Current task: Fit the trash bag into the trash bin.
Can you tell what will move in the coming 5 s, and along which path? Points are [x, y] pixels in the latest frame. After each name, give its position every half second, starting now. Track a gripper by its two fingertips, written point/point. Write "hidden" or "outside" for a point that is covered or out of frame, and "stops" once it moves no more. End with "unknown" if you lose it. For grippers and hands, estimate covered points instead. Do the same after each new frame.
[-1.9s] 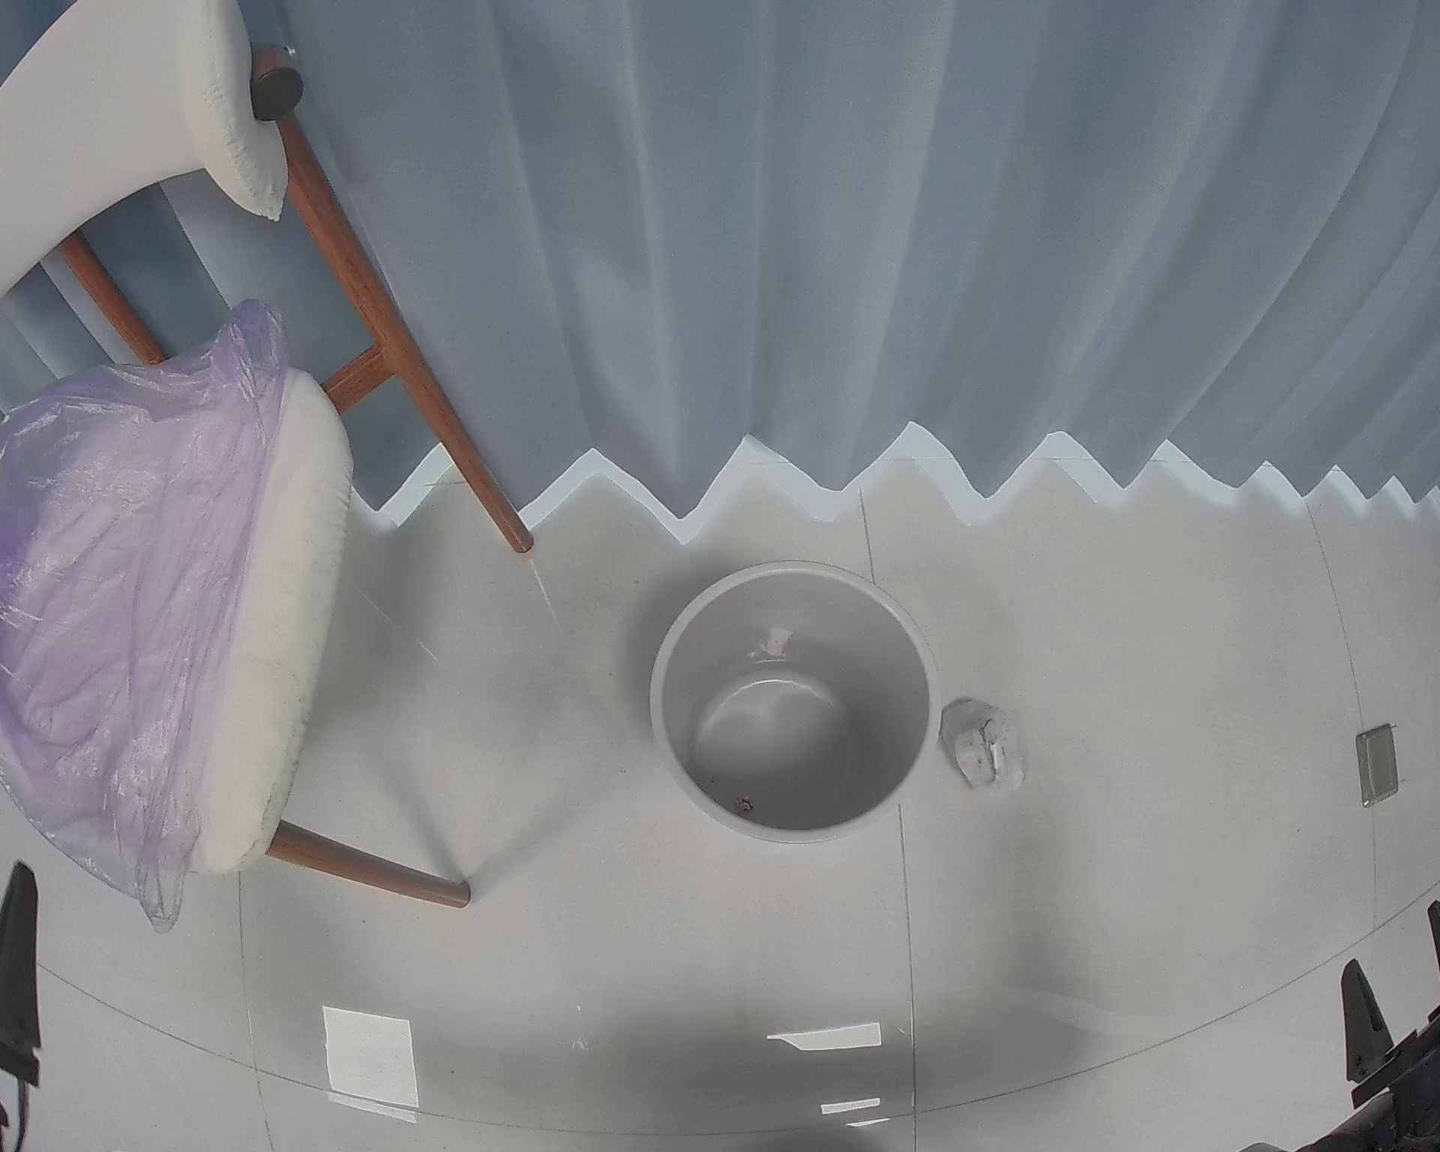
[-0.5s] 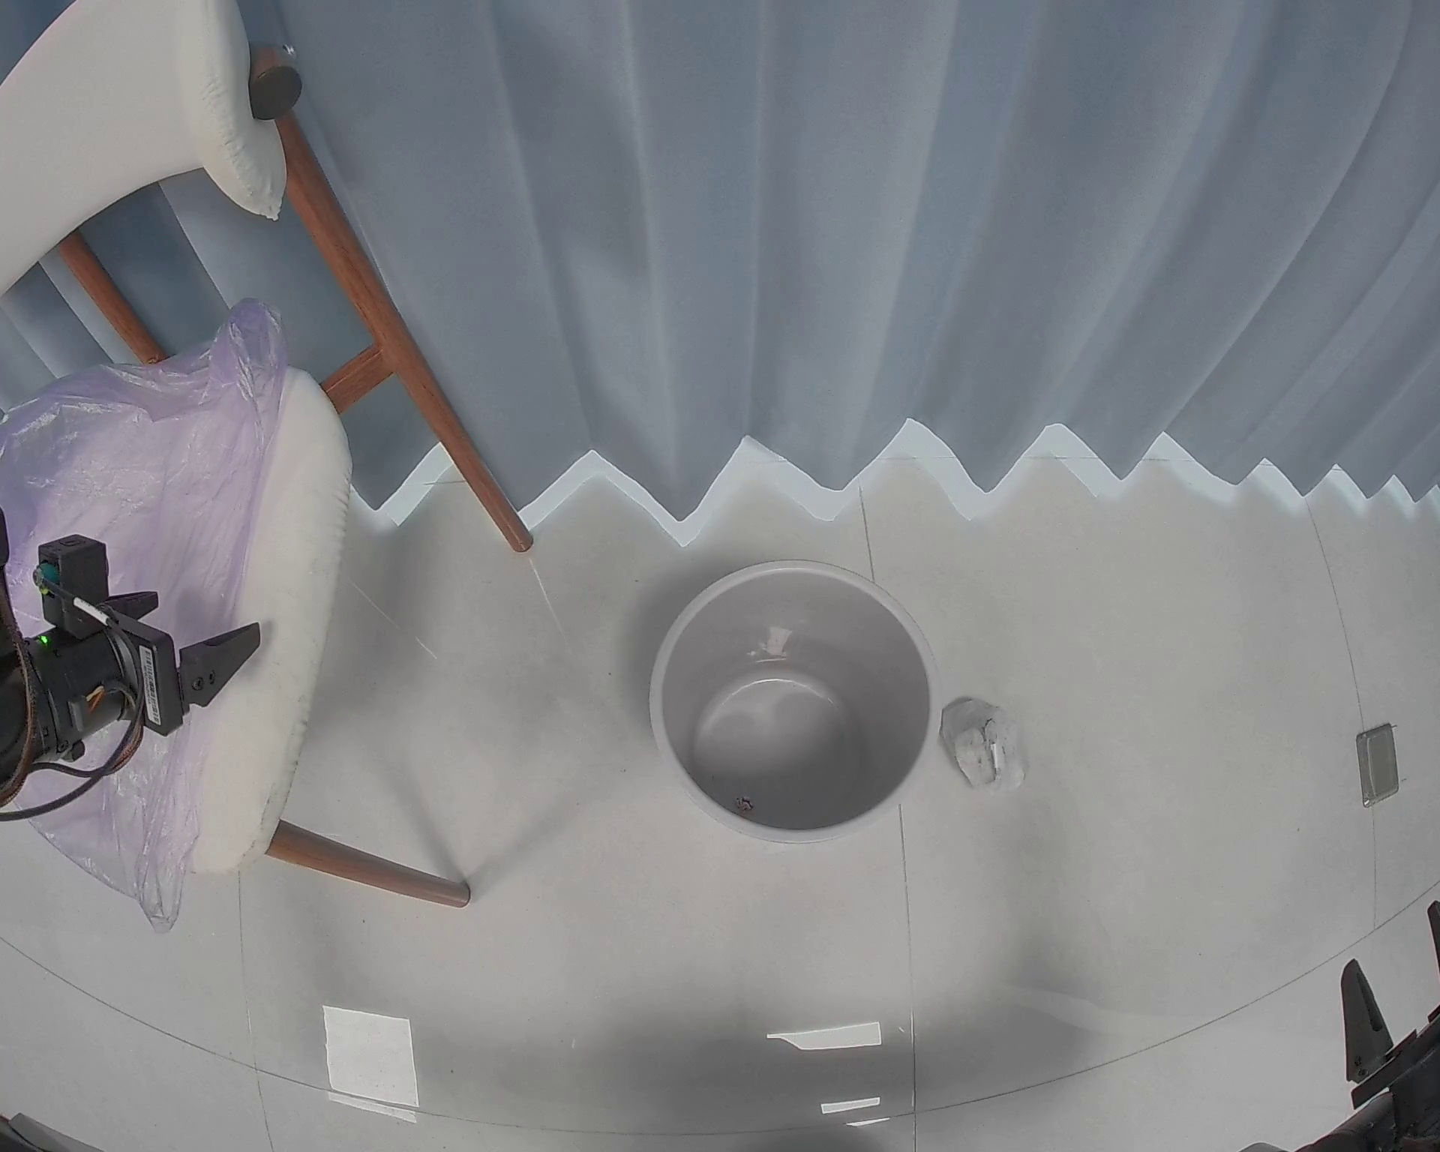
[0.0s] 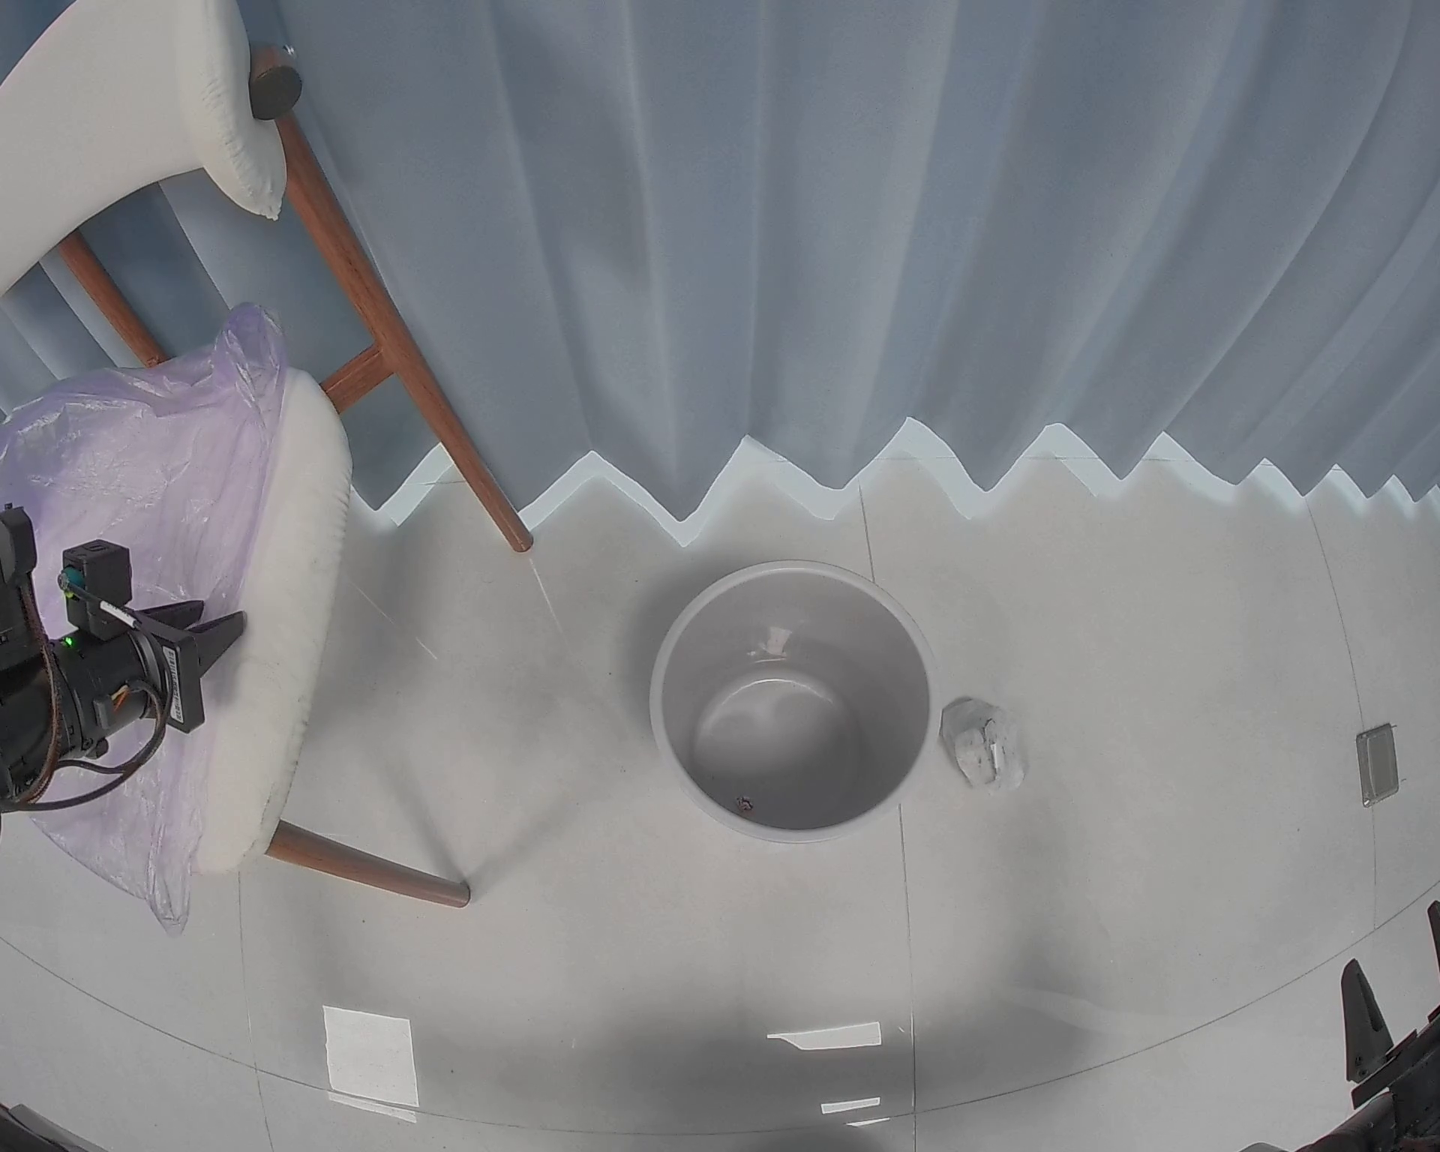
purple plastic trash bag: [126, 598] [180, 593] [233, 588] [301, 585] [412, 585] [539, 606] [636, 657] [734, 709] [727, 688] [708, 648] [679, 623]
robot's left gripper: [204, 613]/[236, 623] [242, 609]/[247, 610] [324, 564]/[329, 564] [389, 380]/[391, 373] [591, 360]/[594, 352] [721, 367]/[725, 362] [768, 435]/[772, 433] [746, 426]/[750, 424] [702, 398]/[706, 397] [664, 352]/[667, 351] [750, 594]/[756, 598]

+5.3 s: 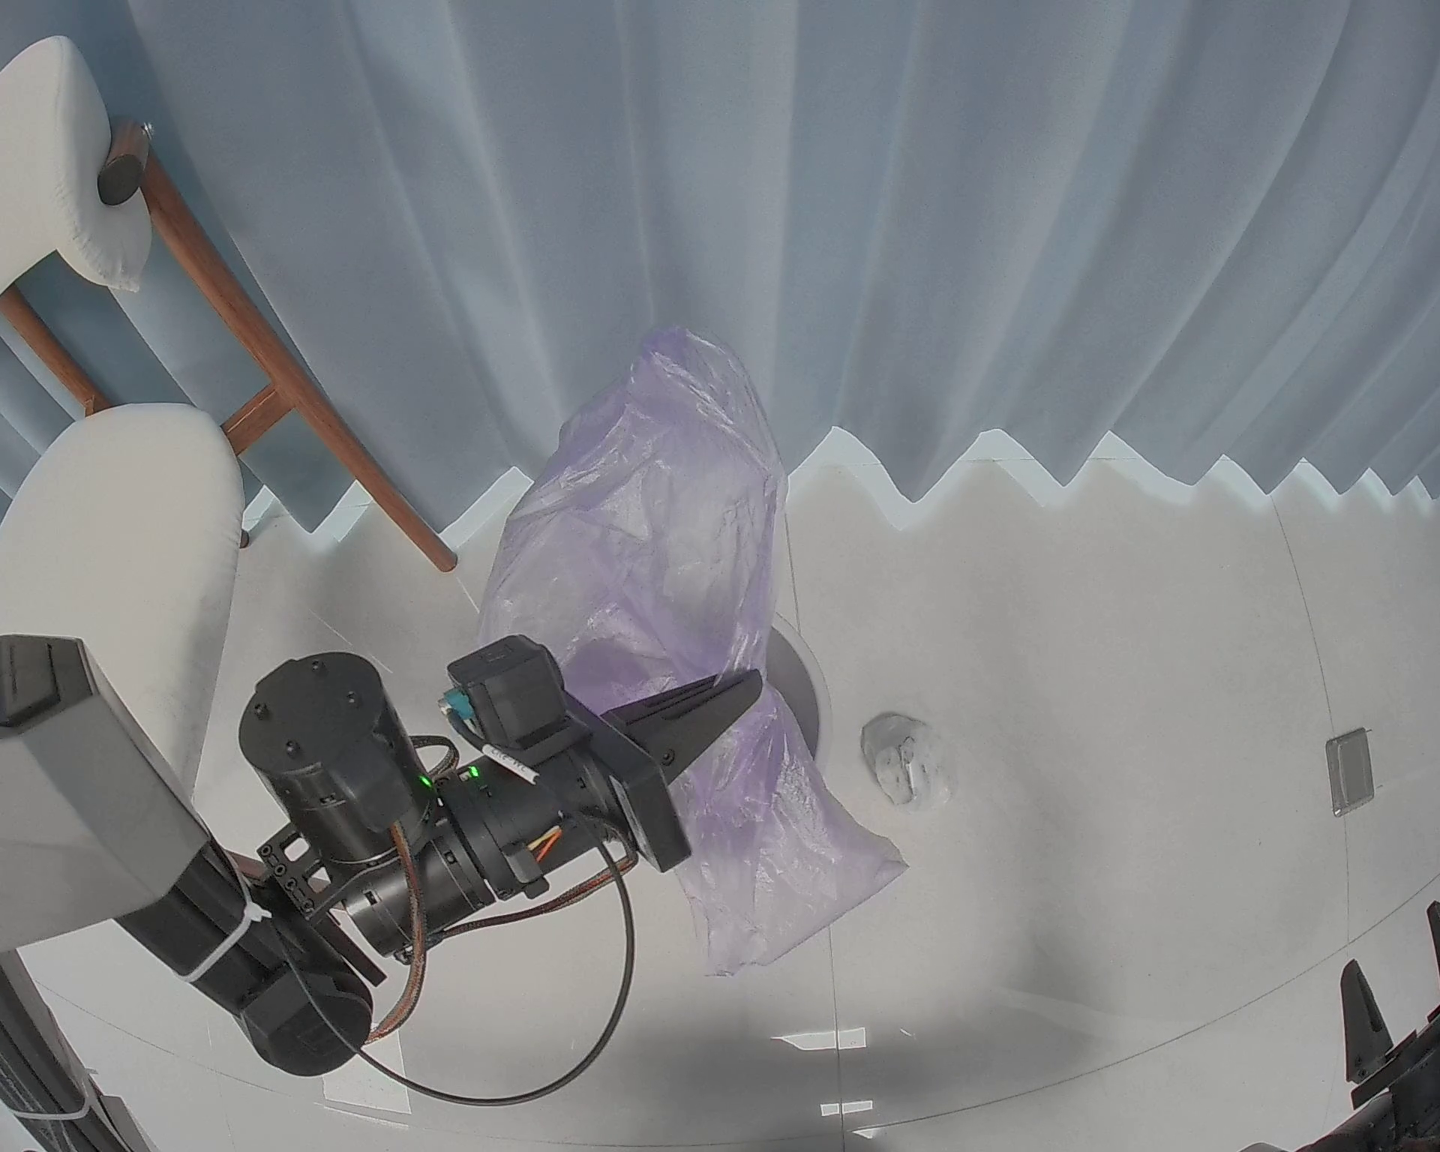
purple plastic trash bag: [668, 646] [675, 657] [673, 664] [675, 670] [675, 673] [677, 682] [682, 700] [686, 722] [691, 733] [691, 736] [700, 720]
robot's left gripper: [746, 677]/[752, 680] [722, 675]/[729, 676] [709, 668]/[716, 668] [711, 673]/[717, 673] [709, 677]/[716, 677] [715, 722]/[722, 723] [727, 806]/[734, 808] [762, 863]/[769, 865] [783, 885]/[790, 888] [797, 886]/[804, 889] [809, 846]/[816, 849]
robot's right gripper: [1353, 967]/[1431, 914] [1351, 969]/[1429, 914] [1350, 970]/[1427, 913] outside [1323, 600]/[1347, 607] [1084, 740]/[1145, 714] [950, 718]/[1025, 687] [832, 725]/[910, 701] [791, 734]/[865, 729] [793, 748]/[804, 747] [830, 694]/[834, 694]

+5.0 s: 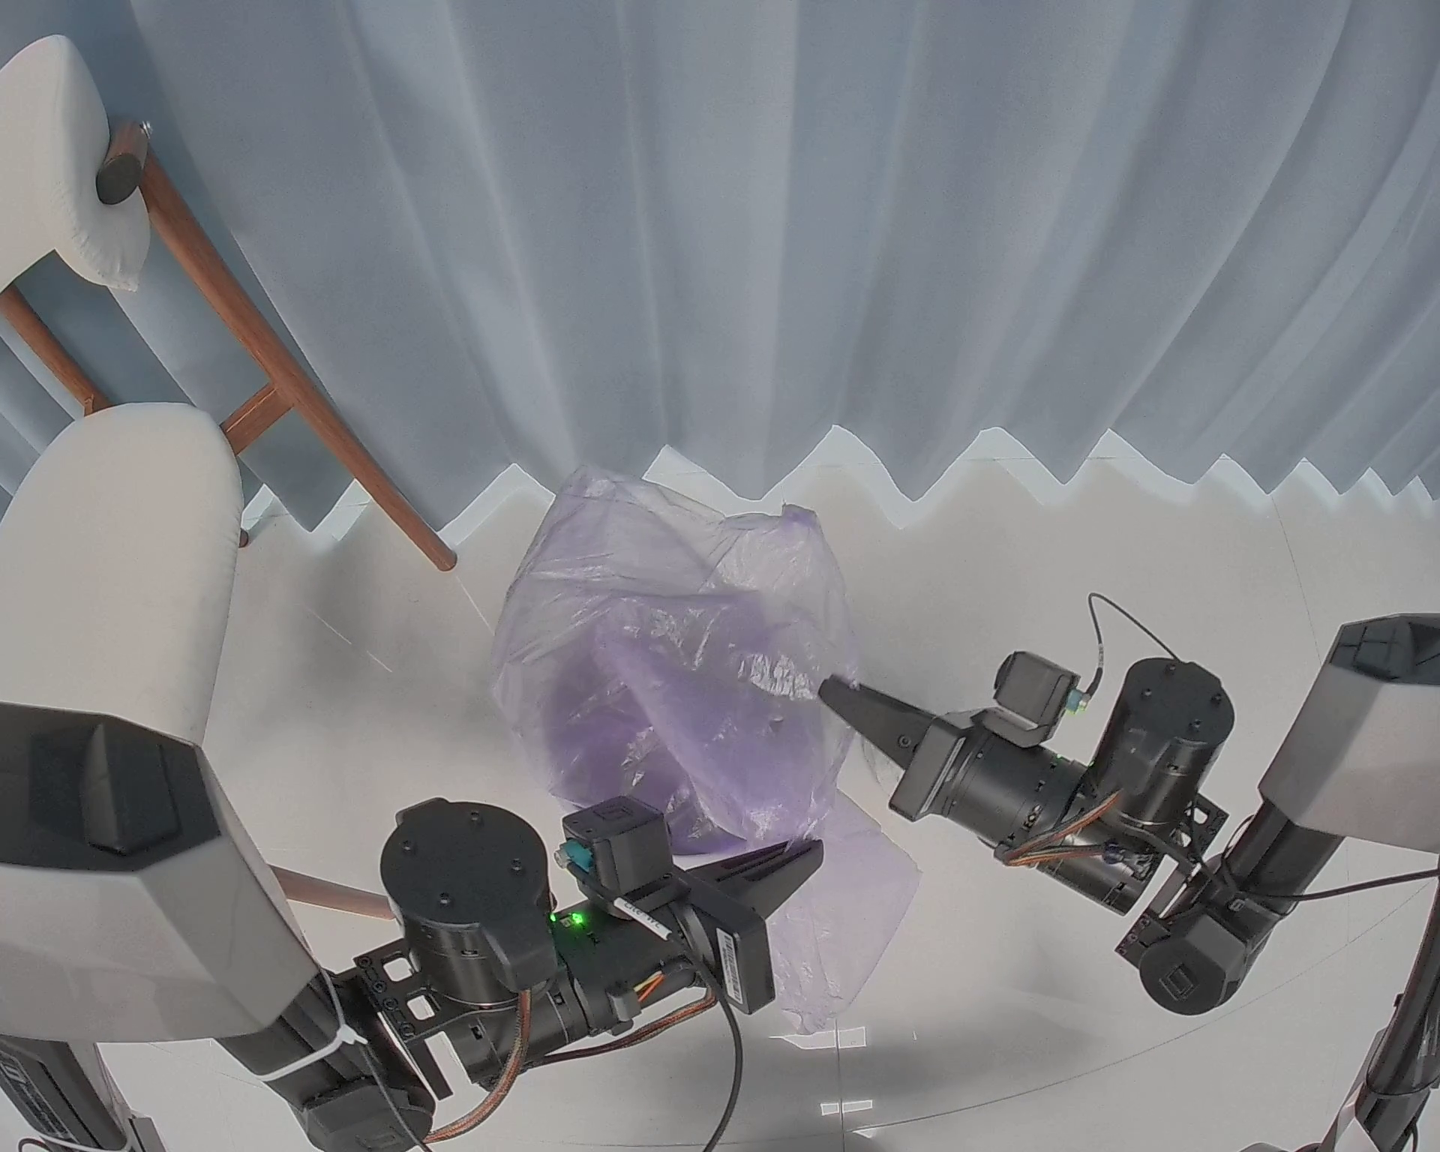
purple plastic trash bag: [700, 720] [711, 708] [722, 696] [723, 696] [706, 713] [693, 720] [680, 727] [652, 742] stops
robot's left gripper: [809, 846]/[816, 849] [807, 849]/[813, 851] [685, 734]/[812, 758] [667, 742]/[798, 765] [736, 797]/[842, 834] [769, 822]/[775, 824] [676, 806]/[682, 807] [620, 771]/[627, 773] [621, 768]/[628, 770] [633, 779]/[640, 781] [641, 779]/[648, 781]
robot's right gripper: [830, 694]/[834, 694] [889, 626]/[893, 626] [891, 624]/[895, 624] [865, 656]/[870, 656] [834, 681]/[839, 680] [835, 695]/[840, 694] [835, 690]/[914, 664] [813, 765]/[894, 745] [741, 717]/[821, 703] [719, 635]/[794, 619] [685, 610]/[743, 597]

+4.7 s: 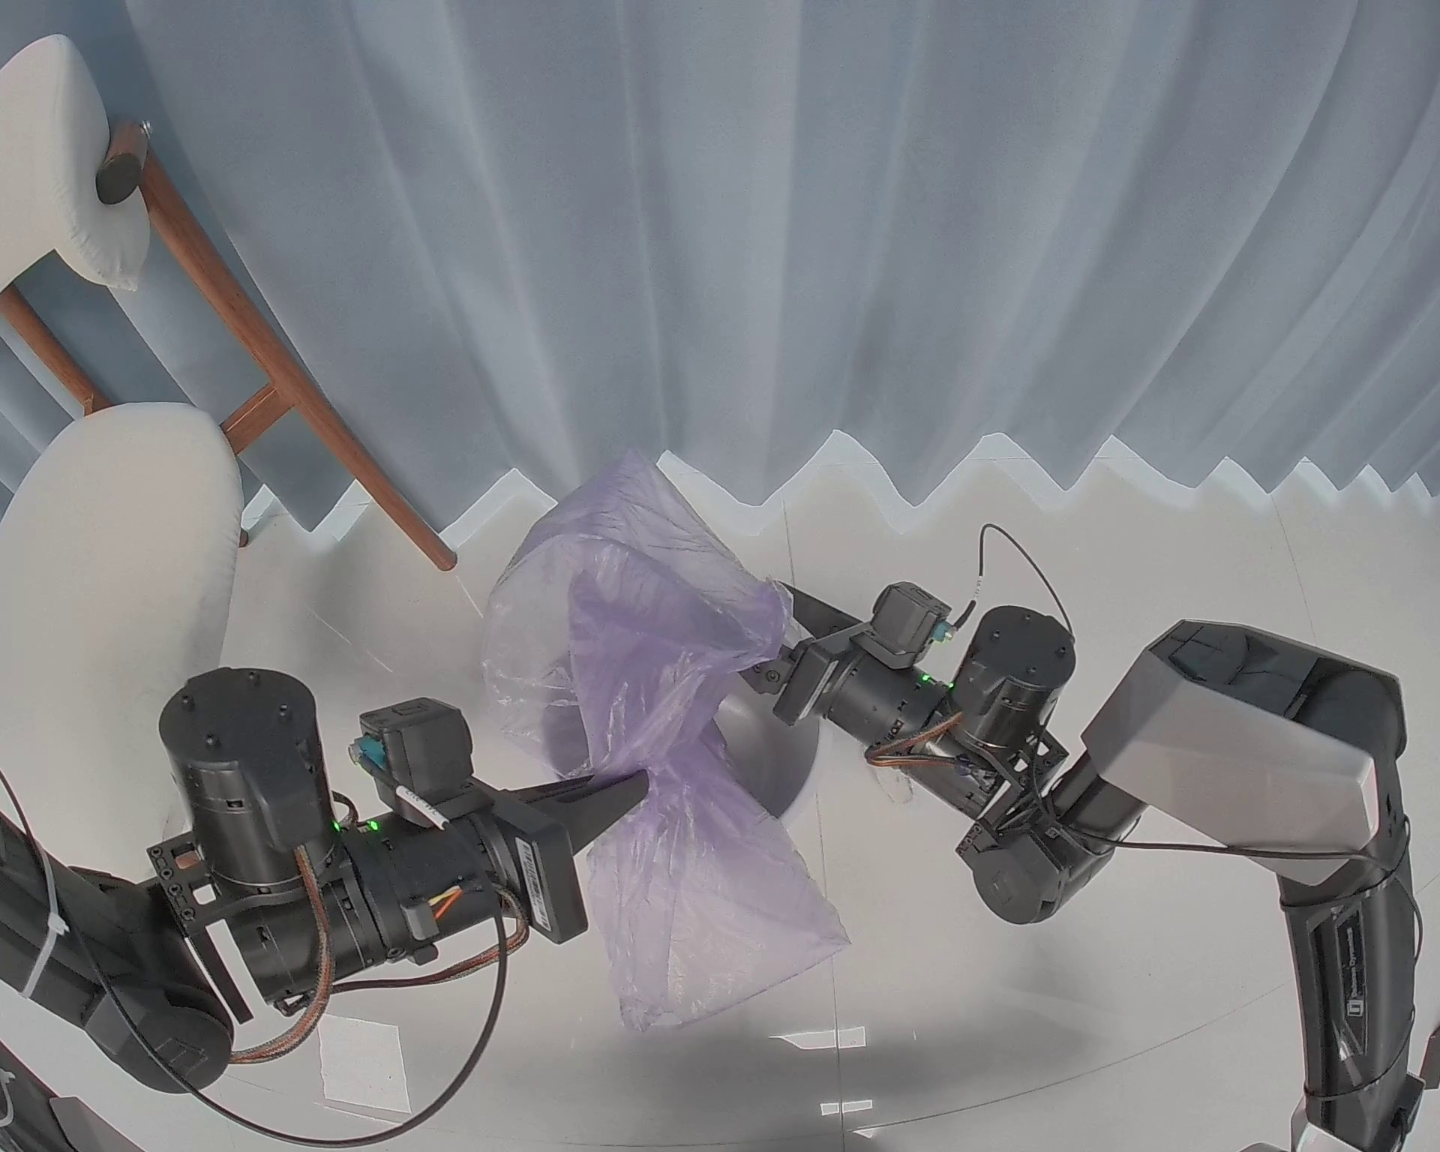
purple plastic trash bag: [655, 738] [657, 738] [696, 717] [726, 703] [739, 701] [746, 706] [747, 707] [743, 710] [739, 711] [736, 711] [732, 751]
robot's left gripper: [635, 779]/[641, 781] [642, 775]/[649, 778] [644, 741]/[650, 743] [622, 728]/[628, 729] [650, 776]/[656, 778] [694, 832]/[700, 835] [702, 828]/[708, 831] [680, 763]/[686, 765] [653, 721]/[660, 723] [609, 716]/[614, 716] [599, 824]/[605, 825]
robot's right gripper: [699, 611]/[774, 596] [725, 589]/[735, 588] [901, 608]/[904, 608] [973, 635]/[975, 635] [904, 644]/[946, 655] [822, 651]/[881, 683] [824, 701]/[828, 702] [826, 722]/[830, 723] [843, 722]/[848, 722] [847, 756]/[852, 756] [823, 836]/[827, 834]

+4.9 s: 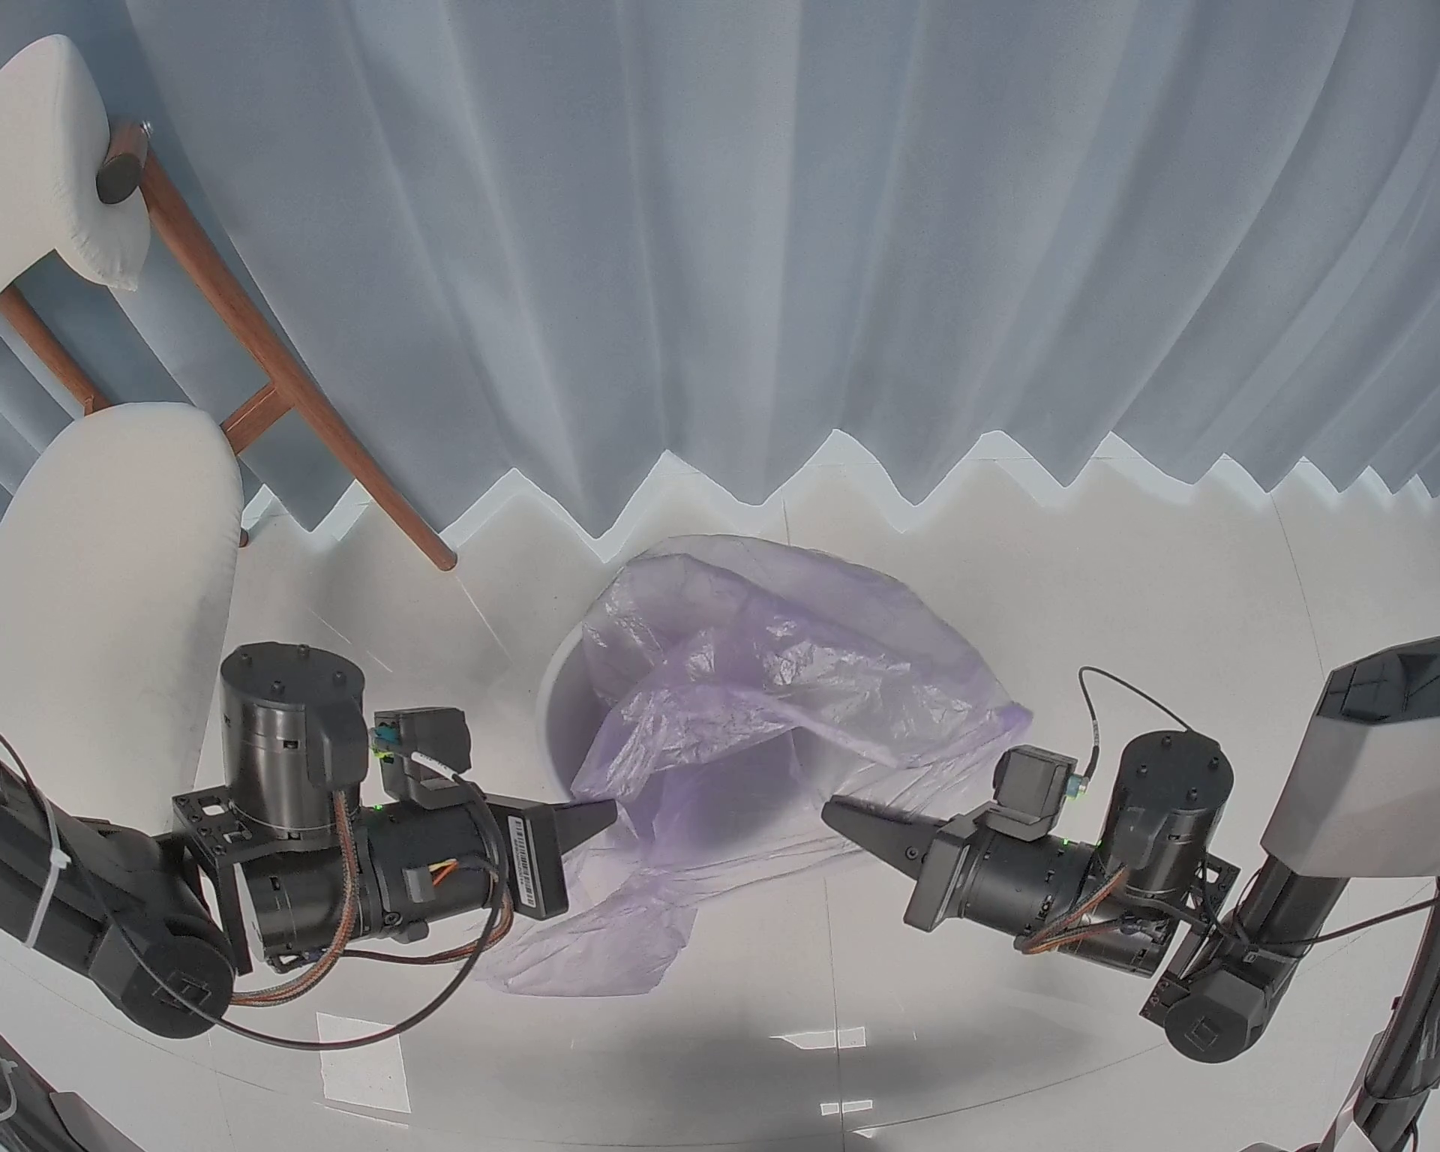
purple plastic trash bag: [736, 742] [718, 785] [686, 763] [677, 750] [668, 751] [660, 755] [652, 760] [646, 761] [640, 762] [635, 758] [629, 749]
robot's left gripper: [606, 810]/[612, 811] [564, 819]/[571, 820] [547, 774]/[553, 775] [528, 745]/[535, 745] [517, 747]/[523, 747] [518, 750]/[524, 750] [519, 754]/[525, 754] [524, 728]/[531, 728] [554, 695]/[560, 695] [563, 707]/[569, 706] [574, 635]/[580, 634]
robot's right gripper: [833, 816]/[837, 815] [754, 908]/[758, 907] [708, 865]/[713, 864] [688, 821]/[741, 814] [922, 620]/[962, 635] [938, 529]/[971, 546] [796, 633]/[799, 633] [693, 723]/[697, 723] [700, 631]/[705, 632] [860, 635]/[864, 635] [845, 765]/[914, 734]

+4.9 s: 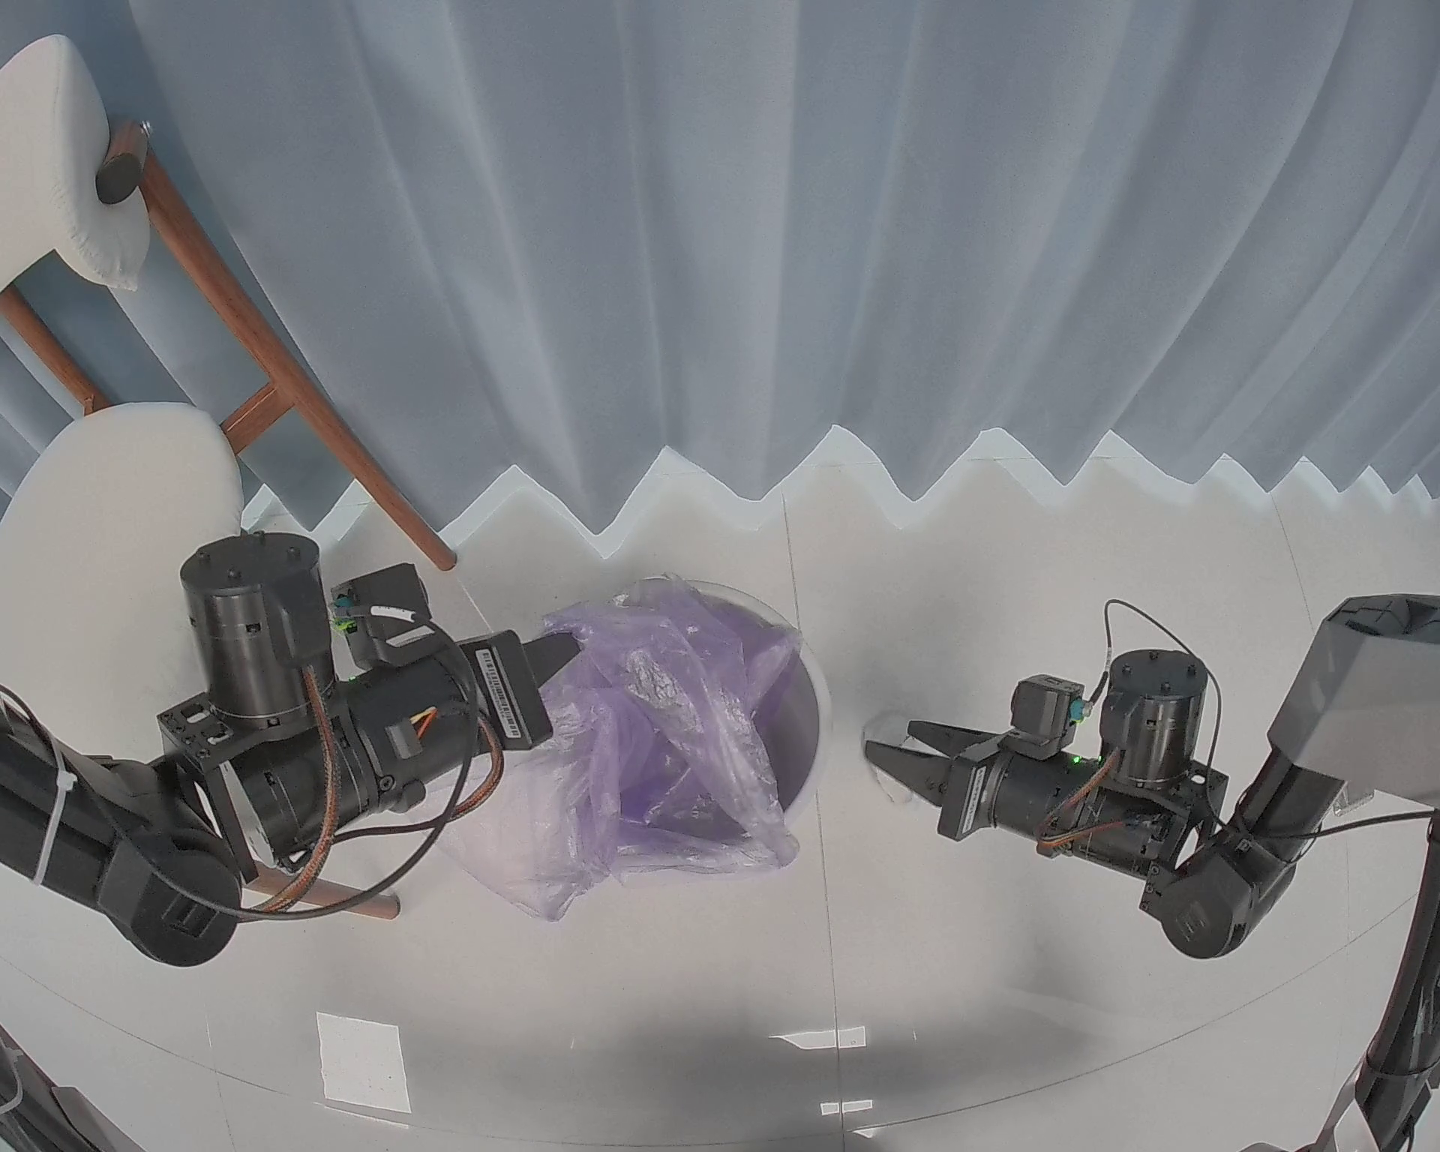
purple plastic trash bag: [630, 749] [627, 748] [626, 746] [628, 745] [636, 740] [644, 735] [658, 730] [693, 728] [714, 739] [724, 768] [721, 760]
robot's left gripper: [572, 639]/[578, 638] [577, 631]/[582, 630] [575, 629]/[580, 628] [575, 628]/[580, 627] [574, 626]/[580, 624] [573, 629]/[579, 627] [583, 648]/[588, 647] [594, 698]/[600, 698] [631, 755]/[637, 755] [644, 772]/[657, 773] [568, 772]/[688, 783]
robot's right gripper: [873, 751]/[915, 735] [790, 812]/[873, 759] [769, 898]/[859, 820] [717, 810]/[820, 746] [699, 821]/[800, 760] [751, 774]/[757, 772] [796, 697]/[801, 696] [892, 653]/[897, 653] [881, 702]/[885, 702] [872, 734]/[877, 733] [882, 723]/[887, 722]

